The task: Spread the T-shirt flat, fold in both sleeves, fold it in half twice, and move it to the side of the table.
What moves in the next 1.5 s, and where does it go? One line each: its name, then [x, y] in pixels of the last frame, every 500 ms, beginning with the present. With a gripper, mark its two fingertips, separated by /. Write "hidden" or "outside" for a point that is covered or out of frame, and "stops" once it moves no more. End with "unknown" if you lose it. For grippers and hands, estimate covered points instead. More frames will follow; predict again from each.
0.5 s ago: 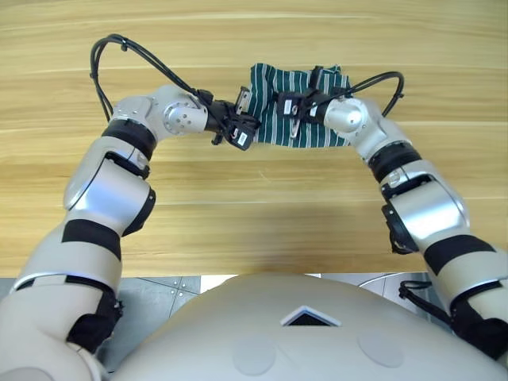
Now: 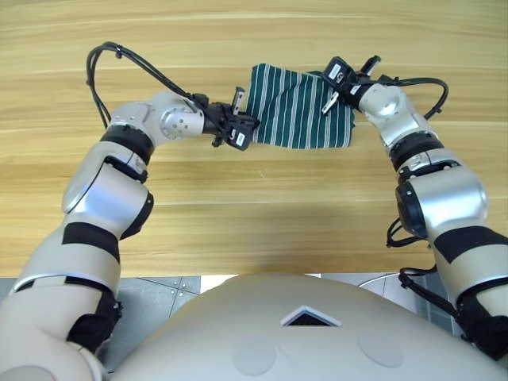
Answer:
green striped T-shirt: [298, 108] [298, 108] [339, 102] [459, 117]
left gripper: [260, 123]/[260, 123] [241, 10]/[241, 12] [207, 4]/[209, 4] [151, 21]/[154, 22]
right gripper: [310, 74]/[311, 71] [283, 60]/[283, 58] [330, 87]/[332, 85] [464, 94]/[468, 94]

